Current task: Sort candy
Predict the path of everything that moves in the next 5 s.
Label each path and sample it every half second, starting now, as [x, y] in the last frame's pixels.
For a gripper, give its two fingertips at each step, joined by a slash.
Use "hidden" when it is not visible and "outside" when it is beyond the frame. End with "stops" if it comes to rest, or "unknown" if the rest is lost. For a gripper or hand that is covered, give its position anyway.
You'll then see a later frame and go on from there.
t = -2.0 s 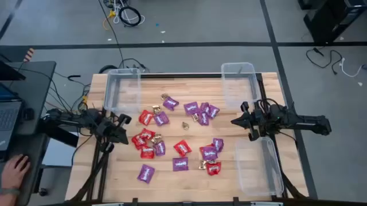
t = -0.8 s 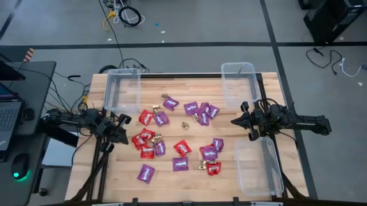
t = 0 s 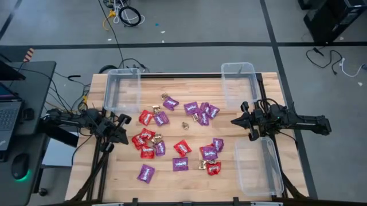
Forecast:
robot's left gripper: [128, 144]/[128, 144] [128, 144]/[128, 144] [106, 160]/[106, 160] [107, 157]/[106, 157] [130, 134]/[130, 135] [135, 112]/[134, 112] [132, 108]/[132, 108] [139, 102]/[139, 103] [140, 94]/[140, 95] [136, 89]/[137, 89] [144, 91]/[144, 92]
robot's right gripper: [231, 122]/[231, 122] [231, 122]/[231, 122] [231, 122]/[231, 122] [241, 114]/[241, 113] [236, 104]/[236, 104] [231, 93]/[231, 92] [236, 86]/[236, 86] [218, 78]/[218, 78] [204, 72]/[204, 72] [187, 67]/[187, 67] [172, 68]/[172, 68]

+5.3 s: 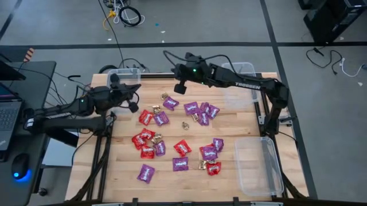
robot's left gripper: [141, 85]/[141, 86] [147, 99]/[147, 99] [146, 96]/[146, 96] [152, 99]/[152, 99] [152, 97]/[152, 97] [151, 98]/[151, 98] [142, 87]/[142, 88] [136, 86]/[137, 86] [141, 89]/[141, 90] stops
robot's right gripper: [172, 72]/[172, 72] [169, 85]/[169, 85] [172, 91]/[172, 91] [172, 92]/[172, 92] [171, 97]/[171, 97] [171, 102]/[171, 102] [175, 96]/[175, 96] [172, 99]/[172, 99] [172, 101]/[172, 101] [167, 100]/[167, 98] [166, 100]/[166, 99]

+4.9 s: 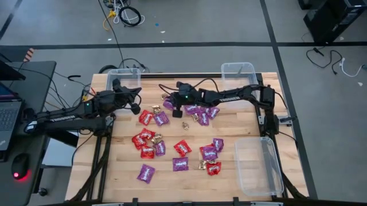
robot's right gripper: [166, 100]/[167, 98] [164, 99]/[165, 97] [166, 100]/[166, 98] [167, 104]/[168, 100] [171, 108]/[172, 103] [174, 108]/[175, 103] [178, 107]/[178, 107] [176, 108]/[176, 108] [174, 105]/[175, 104] [172, 107]/[173, 102] [173, 109]/[174, 103]

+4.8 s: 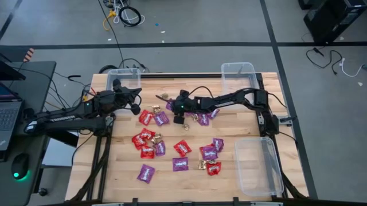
purple candy packet: [173, 105] [173, 105] [173, 105] [172, 106] [172, 105] [172, 101] [171, 96] [190, 78] [219, 68] [232, 69] [233, 74]
robot's right gripper: [172, 109]/[173, 102] [174, 111]/[176, 105] [175, 111]/[176, 107] [175, 110]/[175, 110] [175, 109]/[175, 109] [174, 105]/[174, 105] [176, 96]/[176, 96] [193, 80]/[193, 80] [222, 70]/[222, 70] [236, 71]/[236, 71] [235, 79]/[235, 79]

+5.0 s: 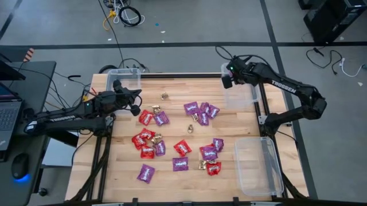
purple candy packet: [233, 74] [235, 78] hidden [231, 96] stops
robot's right gripper: [235, 79]/[235, 79] [234, 85]/[234, 85] [234, 89]/[234, 89] [232, 90]/[235, 89] [228, 80]/[230, 80] [210, 78]/[212, 76] [193, 94]/[194, 92] [187, 107]/[188, 104] [186, 111]/[187, 107] [187, 114]/[188, 108] [188, 115]/[189, 109]

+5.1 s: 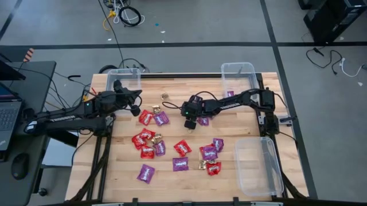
purple candy packet: [193, 104] [193, 103] [195, 98] [197, 91] [199, 83] [218, 73] hidden hidden hidden hidden [236, 86]
robot's right gripper: [188, 114]/[189, 109] [189, 112]/[189, 112] [187, 109]/[187, 109] [187, 98]/[187, 98] [198, 83]/[198, 83] [216, 74]/[216, 74] [229, 72]/[229, 72] [237, 76]/[237, 76] [239, 77]/[239, 77] stops

